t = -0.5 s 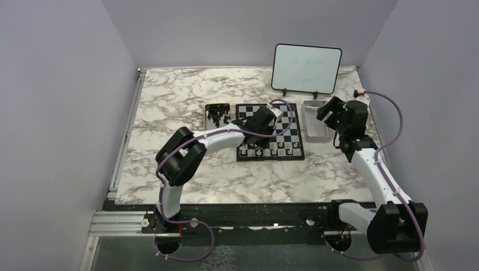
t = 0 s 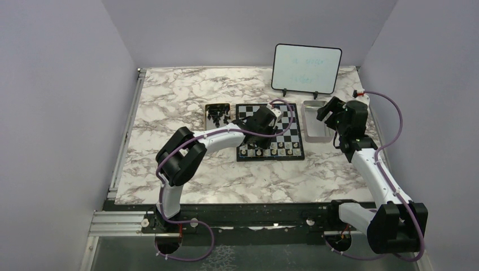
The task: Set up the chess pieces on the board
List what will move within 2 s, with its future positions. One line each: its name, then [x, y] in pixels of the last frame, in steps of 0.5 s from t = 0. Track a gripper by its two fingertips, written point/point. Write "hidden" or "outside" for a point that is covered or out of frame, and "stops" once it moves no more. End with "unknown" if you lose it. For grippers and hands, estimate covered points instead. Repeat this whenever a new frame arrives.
robot's left gripper: [265, 142]/[269, 145] [259, 120]/[269, 124] [230, 104]/[250, 111] [217, 131]/[236, 136] [217, 130]/[236, 136]
robot's right gripper: [320, 110]/[335, 117] [308, 113]/[325, 119] [308, 117]/[324, 119] [305, 127]/[320, 129] [305, 130]/[322, 131]

